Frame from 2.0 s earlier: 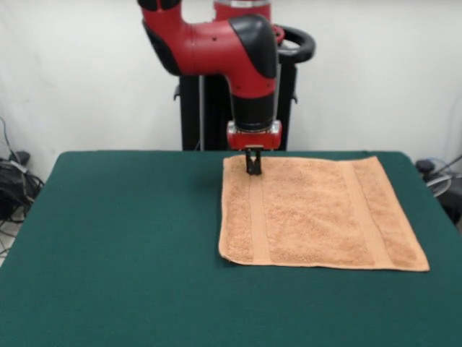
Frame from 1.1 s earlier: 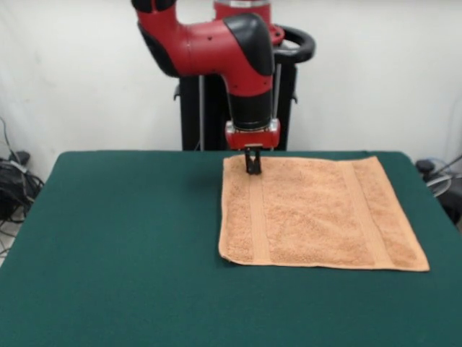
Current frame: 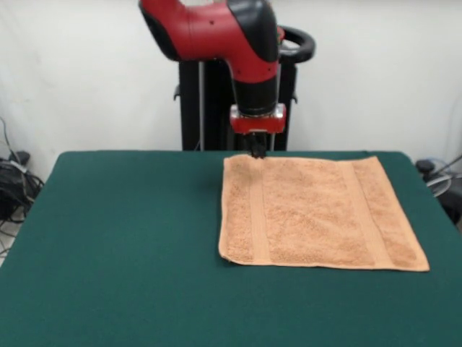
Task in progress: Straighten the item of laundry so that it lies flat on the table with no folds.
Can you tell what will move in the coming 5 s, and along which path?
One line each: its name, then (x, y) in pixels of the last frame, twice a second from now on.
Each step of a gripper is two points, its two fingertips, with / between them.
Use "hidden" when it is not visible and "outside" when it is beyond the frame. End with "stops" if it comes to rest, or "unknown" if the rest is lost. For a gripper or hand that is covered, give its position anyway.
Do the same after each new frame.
gripper: (263, 155)/(263, 155) (277, 166)/(277, 166) (277, 165)/(277, 165) (278, 146)/(278, 146) (275, 136)/(275, 136) (270, 143)/(270, 143) (241, 160)/(241, 160) (211, 184)/(211, 184) stops

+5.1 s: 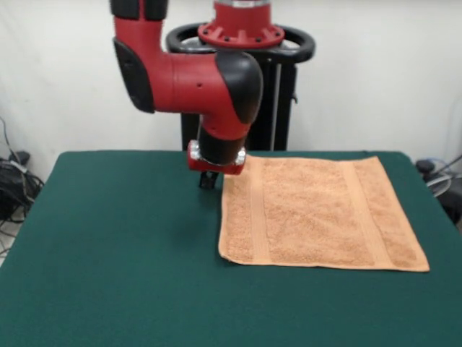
orange towel: (316, 215) (316, 215) (316, 215) (319, 216) (325, 216) stops
gripper: (210, 186)/(210, 186) (209, 186)/(209, 186) (211, 184)/(211, 184) (243, 174)/(243, 174) (277, 153)/(277, 153) (284, 150)/(284, 150) (287, 153)/(287, 153) (299, 146)/(299, 146) (307, 142)/(307, 142) (307, 170)/(307, 170) (314, 176)/(314, 176)

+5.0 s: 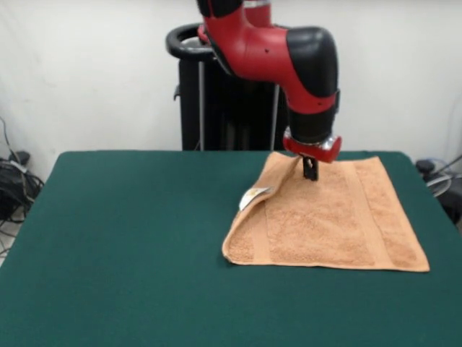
orange towel: (326, 216) (316, 212) (311, 210) (310, 209) (309, 208) (306, 207) (302, 207) stops
gripper: (315, 176)/(315, 176) (302, 173)/(302, 173) (291, 169)/(291, 169) (286, 162)/(286, 162) (271, 135)/(271, 135) (251, 140)/(251, 140) (251, 143)/(251, 143) (261, 143)/(261, 143) (274, 144)/(274, 144) (271, 157)/(271, 157) (251, 167)/(251, 167)

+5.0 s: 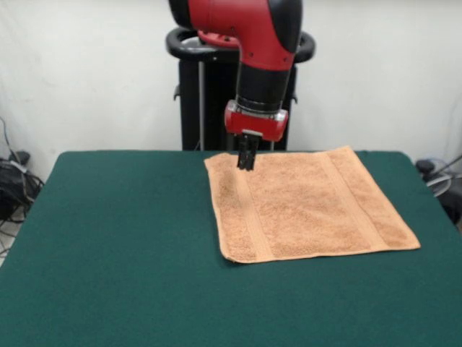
gripper: (251, 167)/(251, 167) (240, 166)/(240, 166) (245, 170)/(245, 170) (250, 170)/(250, 170) (249, 171)/(249, 171) (249, 171)/(249, 171) (249, 170)/(249, 170) (245, 159)/(245, 159) (248, 138)/(248, 138) (261, 152)/(261, 152) (246, 163)/(246, 163)

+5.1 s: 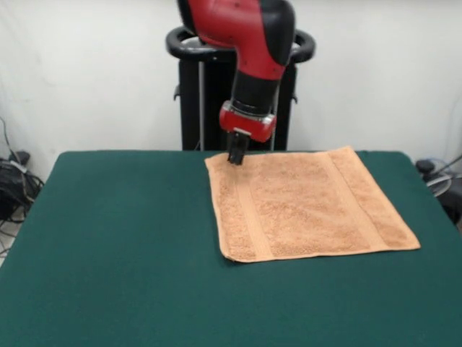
gripper: (242, 163)/(242, 163) (241, 155)/(241, 155) (259, 160)/(259, 160) (266, 164)/(266, 164) (278, 158)/(278, 158) (250, 142)/(250, 142) (197, 139)/(197, 139) (191, 142)/(191, 142) (199, 138)/(199, 138) (204, 145)/(204, 145) (214, 153)/(214, 153)

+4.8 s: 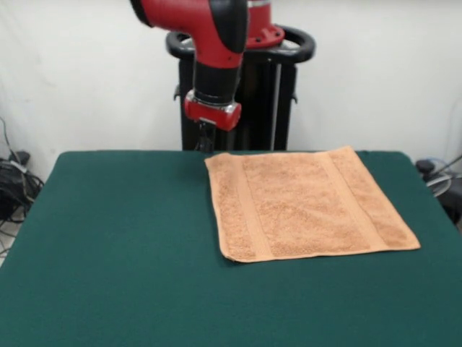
gripper: (208, 151)/(208, 151) (220, 156)/(220, 156) (233, 165)/(233, 165) (234, 169)/(234, 169) stops

